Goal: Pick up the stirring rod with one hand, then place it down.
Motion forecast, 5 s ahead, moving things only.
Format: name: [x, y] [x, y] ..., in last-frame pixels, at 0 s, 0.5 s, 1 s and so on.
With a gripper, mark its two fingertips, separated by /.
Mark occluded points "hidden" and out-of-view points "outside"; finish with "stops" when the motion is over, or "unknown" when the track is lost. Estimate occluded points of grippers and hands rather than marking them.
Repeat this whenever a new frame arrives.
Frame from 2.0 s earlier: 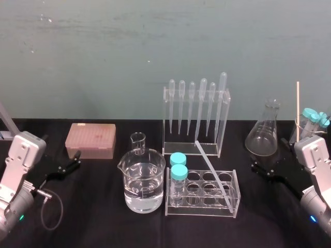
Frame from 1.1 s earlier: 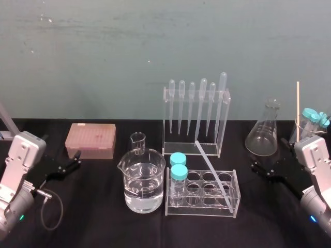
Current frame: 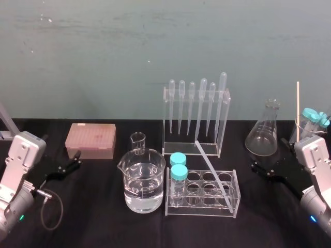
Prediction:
translucent white stirring rod: [215, 176] [215, 176] [215, 176] [215, 176] [215, 176] [215, 176] [215, 176] [216, 176] [219, 150] [225, 120] [228, 130]
robot's right gripper: [251, 155]/[279, 140] [251, 155]/[279, 140] [248, 138]/[279, 120] [201, 148]/[226, 125] [188, 165]/[209, 147] [189, 164]/[208, 147] [194, 159]/[204, 151] [200, 156]/[202, 155] [205, 133]/[207, 131] [218, 90]/[220, 88] [220, 110]/[222, 108]

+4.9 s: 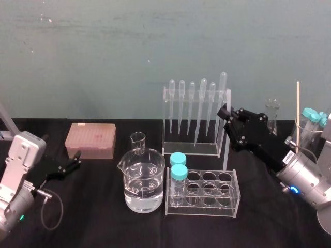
translucent white stirring rod: [228, 130] [228, 130] [228, 129] [228, 129] [228, 129] [228, 129] [228, 129] [228, 130] [227, 137] [227, 148] [223, 160]
robot's right gripper: [220, 107]/[222, 105] [220, 108]/[222, 106] [220, 107]/[222, 105] [220, 107]/[222, 105] [220, 107]/[222, 105] [220, 107]/[222, 105] [220, 107]/[222, 105] [220, 107]/[222, 105] [218, 113]/[220, 111] [216, 129]/[218, 127] [211, 139]/[212, 137]

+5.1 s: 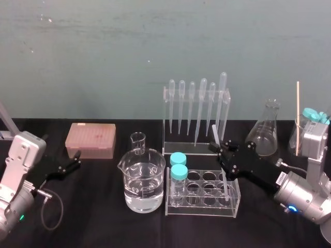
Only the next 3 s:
translucent white stirring rod: [221, 163] [219, 171] [218, 173] [215, 176] stops
robot's right gripper: [209, 144]/[211, 142] [207, 154]/[209, 152] [206, 154]/[209, 150] [201, 157]/[212, 144] [196, 148]/[215, 125] [233, 122]/[259, 104] [242, 154]/[267, 141]

